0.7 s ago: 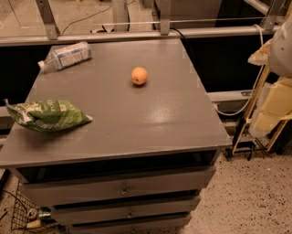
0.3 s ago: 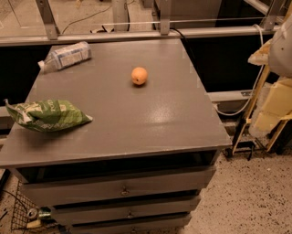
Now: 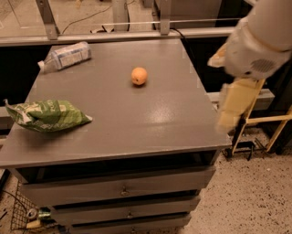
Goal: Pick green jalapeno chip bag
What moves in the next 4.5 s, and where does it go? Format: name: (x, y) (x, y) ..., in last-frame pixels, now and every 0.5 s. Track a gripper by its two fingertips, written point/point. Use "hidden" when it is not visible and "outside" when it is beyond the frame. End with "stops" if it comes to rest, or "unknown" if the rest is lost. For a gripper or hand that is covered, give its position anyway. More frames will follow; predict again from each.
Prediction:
green jalapeno chip bag: (48, 116) (48, 116) (48, 116) (48, 116) (48, 116) (48, 116) (47, 115) (50, 111) (56, 93) (59, 78)
robot gripper with yellow fingers: (222, 130)/(209, 63) (194, 130)/(180, 66) (161, 131)/(142, 70) (122, 134)/(96, 77) (87, 134)/(55, 85) (76, 132)/(49, 89) (71, 128)/(52, 97) (72, 120)/(63, 103) (79, 101)/(73, 89) (83, 87)/(78, 75)

